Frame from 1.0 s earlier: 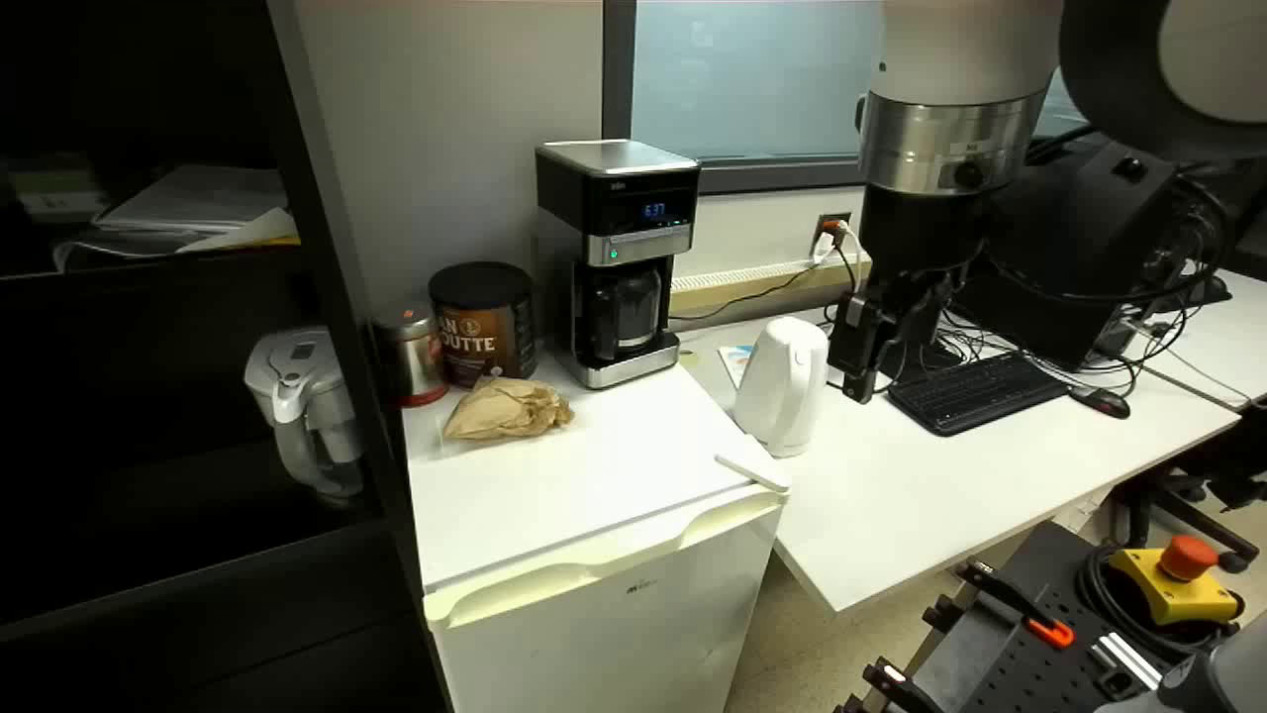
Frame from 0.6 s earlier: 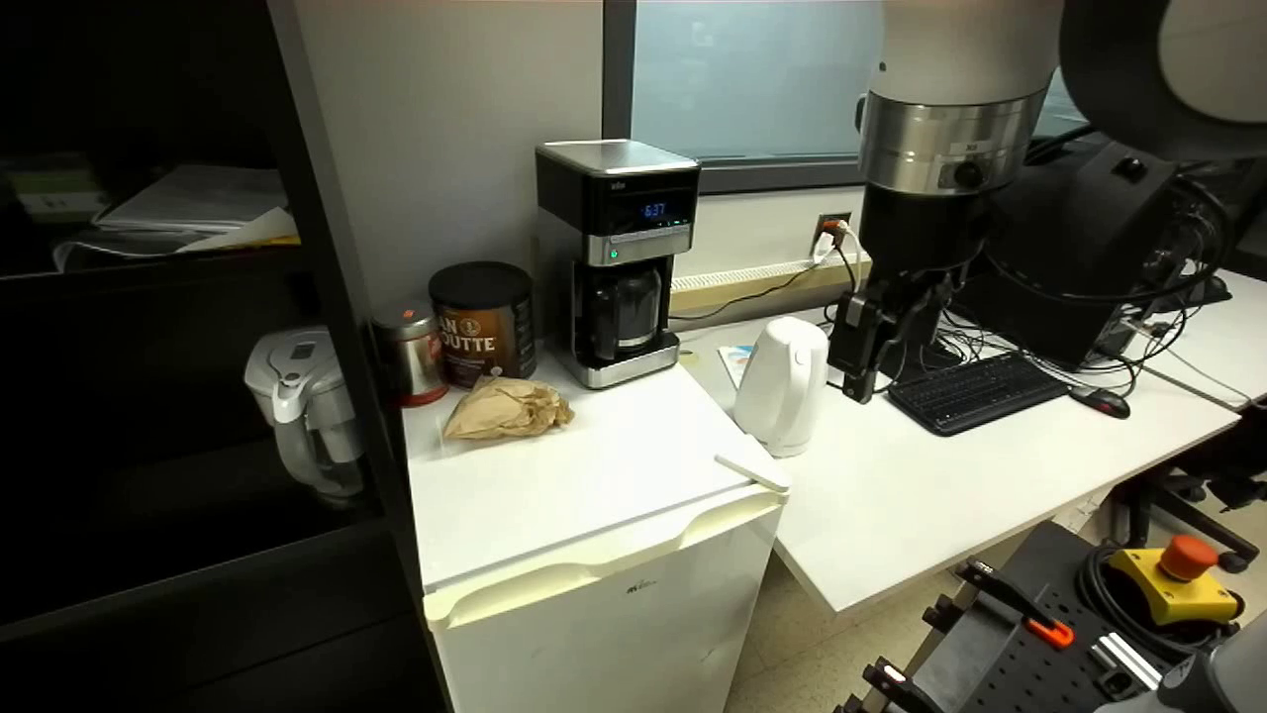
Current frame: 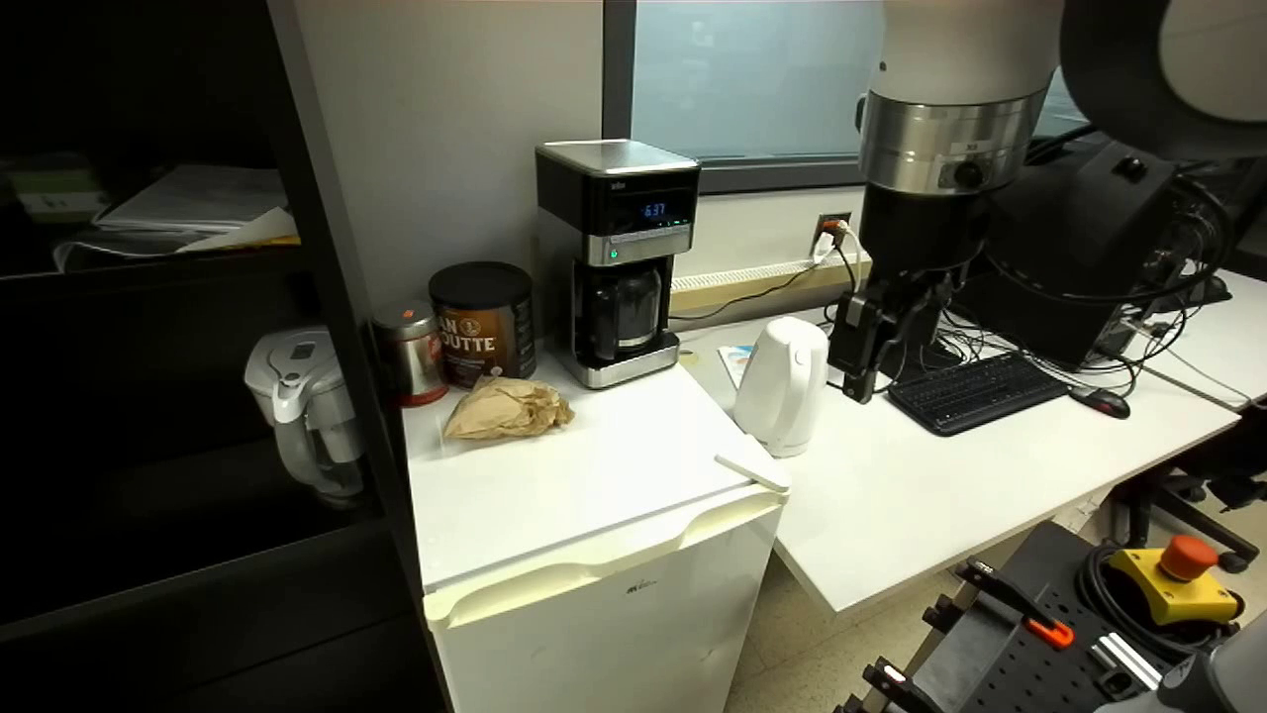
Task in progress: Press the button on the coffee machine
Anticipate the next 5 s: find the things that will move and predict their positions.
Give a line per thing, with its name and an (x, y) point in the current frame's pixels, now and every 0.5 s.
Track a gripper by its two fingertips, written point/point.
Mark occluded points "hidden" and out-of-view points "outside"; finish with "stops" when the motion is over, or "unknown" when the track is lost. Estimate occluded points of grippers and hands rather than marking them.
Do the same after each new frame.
gripper: (914, 338)/(856, 391) (885, 305)/(832, 360) (841, 272)/(796, 327) (808, 254)/(777, 292) (759, 255)/(751, 264) (712, 250)/(712, 251) (696, 238)/(696, 238) (691, 234)/(690, 234) (685, 237)/(685, 237) (684, 239)/(684, 239) (680, 260)/(679, 260)

